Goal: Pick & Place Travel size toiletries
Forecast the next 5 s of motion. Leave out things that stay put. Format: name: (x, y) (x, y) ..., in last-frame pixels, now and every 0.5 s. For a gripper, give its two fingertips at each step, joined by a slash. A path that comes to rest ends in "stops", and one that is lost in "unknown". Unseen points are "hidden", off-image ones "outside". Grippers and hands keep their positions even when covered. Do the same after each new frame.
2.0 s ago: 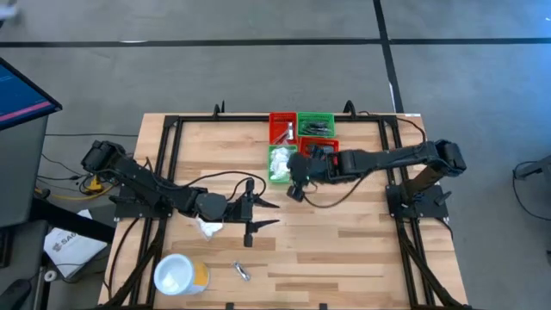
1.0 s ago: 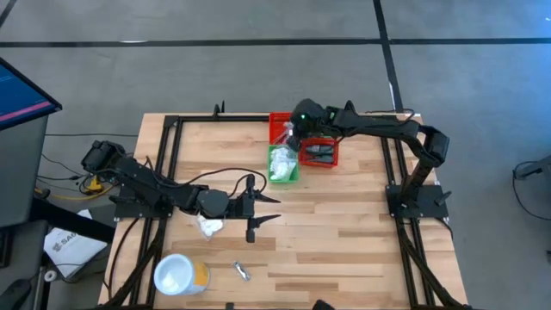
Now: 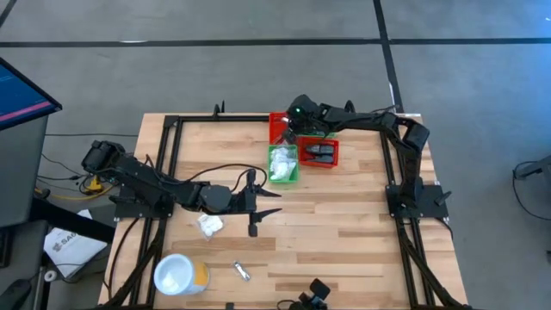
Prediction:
white plastic packet: (210, 226) (210, 226) (210, 226) (210, 226) (210, 226) (210, 225) (210, 224) (211, 223) (211, 222) (212, 218) (218, 212)
robot's left gripper: (281, 196)/(282, 208) (281, 196)/(282, 208) (277, 199)/(278, 210) (246, 189)/(250, 198) (220, 193)/(225, 200) (204, 205)/(210, 211) (189, 215)/(195, 220) (193, 221)/(199, 226) (196, 224)/(197, 225) (196, 225)/(196, 225) (202, 222)/(202, 222)
robot's right gripper: (290, 124)/(292, 123) (287, 126)/(289, 124) (284, 128)/(287, 125) (284, 129)/(287, 126) (281, 128)/(284, 125) (276, 133)/(278, 129) (270, 145)/(272, 140) stops

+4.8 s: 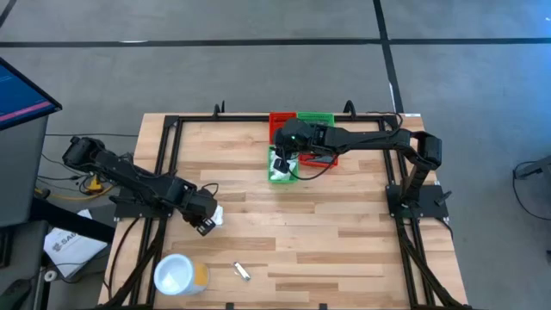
white plastic packet: (214, 216) (223, 206) (232, 195) (241, 181) (247, 175) (252, 172) (255, 173) (259, 173) (268, 173) (279, 167) (282, 162)
robot's left gripper: (201, 224)/(201, 224) (210, 220)/(210, 220) (221, 208)/(221, 208) (234, 188)/(234, 188) (241, 179)/(241, 179) (248, 178)/(248, 178) (251, 177)/(251, 177) (252, 175)/(252, 175) stops
robot's right gripper: (270, 148)/(272, 143) (269, 153)/(271, 148) (265, 167)/(266, 162) (265, 170)/(265, 165) (264, 178)/(263, 173) (262, 178)/(262, 173) (263, 178)/(262, 174) (263, 174)/(263, 174) (271, 174)/(271, 174) (285, 171)/(285, 171) (290, 159)/(290, 159)

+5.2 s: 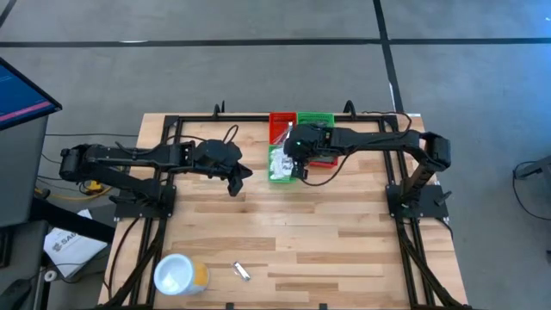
robot's left gripper: (252, 172)/(252, 173) (252, 172)/(253, 173) (252, 172)/(253, 173) (252, 172)/(253, 173) (252, 173)/(253, 174) (251, 197)/(251, 199) (241, 220)/(240, 224) (238, 224)/(235, 233) (236, 232)/(231, 243) (240, 238)/(234, 250) (243, 249)/(234, 259)
robot's right gripper: (290, 154)/(290, 154) (288, 157)/(288, 157) (287, 156)/(287, 156) (286, 157)/(287, 154) (284, 160)/(286, 151) (282, 166)/(283, 156) (284, 180)/(284, 170) stops

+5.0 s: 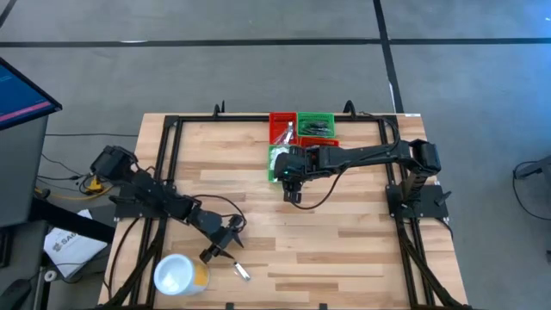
silver nail clipper: (242, 271) (242, 271) (242, 271) (244, 274) (248, 274) (249, 274) (250, 267) (256, 250) (263, 231) (266, 211) (265, 190)
robot's left gripper: (243, 249)/(234, 259) (245, 260)/(236, 269) (244, 262)/(234, 271) (246, 265)/(238, 272) (243, 266)/(242, 268) (244, 266)/(242, 267) (245, 261)/(243, 262) (251, 247)/(250, 248) (258, 228)/(257, 230) (260, 208)/(259, 210) (261, 190)/(261, 192)
robot's right gripper: (283, 181)/(284, 173) (283, 181)/(284, 173) (283, 181)/(284, 173) (282, 181)/(283, 172) (282, 180)/(283, 173) (281, 180)/(282, 173) (281, 180)/(282, 173) (279, 180)/(280, 172) (274, 178)/(275, 171) (268, 176)/(269, 169) (260, 173)/(261, 166)

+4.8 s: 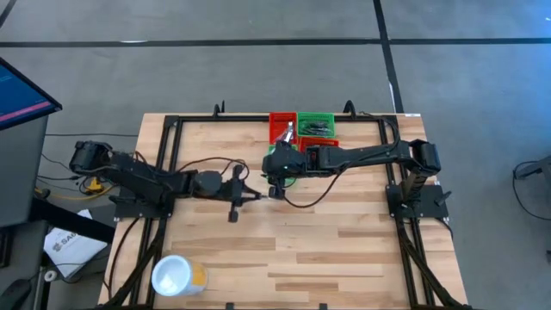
silver nail clipper: (265, 197) (264, 178) (261, 175) (259, 174) (260, 173) (260, 173) (261, 170) (262, 168) (268, 153) (275, 131) (279, 119)
robot's left gripper: (261, 195)/(261, 198) (260, 178)/(260, 181) (256, 174)/(256, 176) (256, 172)/(256, 174) (256, 172)/(256, 175) (257, 172)/(257, 175) (257, 172)/(257, 175) (257, 170)/(257, 174) (255, 166)/(257, 173) (256, 174)/(257, 181) (256, 175)/(257, 182)
robot's right gripper: (262, 174)/(263, 167) (259, 174)/(260, 166) (260, 175)/(261, 167) (260, 178)/(261, 170) (261, 177)/(262, 169) (262, 175)/(262, 167) (263, 173)/(263, 170) (263, 171)/(263, 168) (270, 157)/(271, 154) (279, 133)/(281, 131) (281, 121)/(282, 119)

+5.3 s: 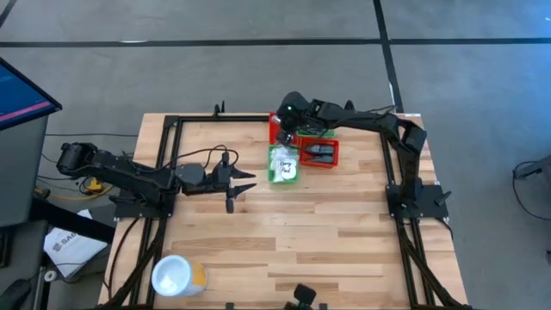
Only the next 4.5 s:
silver nail clipper: (278, 119) (277, 119) (278, 121) hidden hidden hidden hidden (277, 135) stops
robot's left gripper: (256, 176)/(257, 183) (256, 176)/(257, 183) (256, 176)/(257, 183) (256, 176)/(257, 183) (256, 176)/(257, 183) (256, 176)/(257, 183) (253, 175)/(254, 182) (238, 170)/(239, 177) (228, 169)/(229, 176) (226, 168)/(227, 174)
robot's right gripper: (281, 124)/(282, 122) (282, 123)/(283, 121) (283, 124)/(284, 122) (283, 124)/(284, 122) (281, 125)/(285, 121) (280, 127)/(286, 119) (270, 142)/(274, 134) (267, 163)/(270, 155) (293, 182)/(296, 173) (316, 189)/(319, 181)

